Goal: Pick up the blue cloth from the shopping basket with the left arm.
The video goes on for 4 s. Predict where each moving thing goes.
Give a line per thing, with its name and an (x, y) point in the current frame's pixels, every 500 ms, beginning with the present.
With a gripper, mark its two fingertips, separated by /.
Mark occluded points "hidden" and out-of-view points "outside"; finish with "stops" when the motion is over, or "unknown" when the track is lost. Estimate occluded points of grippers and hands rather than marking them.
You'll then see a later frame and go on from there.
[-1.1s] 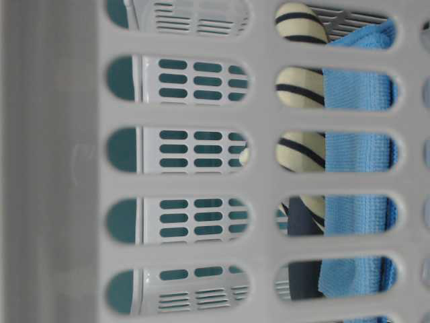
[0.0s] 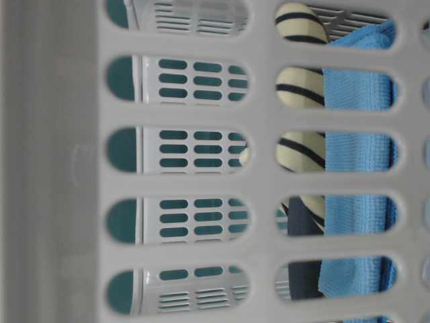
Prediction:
blue cloth: (363, 172) (363, 172) (365, 172) (315, 174) (175, 175) (87, 175) hidden hidden hidden
black robot gripper: outside (219, 184)/(228, 200) (350, 175)/(356, 199) (398, 170)/(396, 201) outside outside outside outside outside

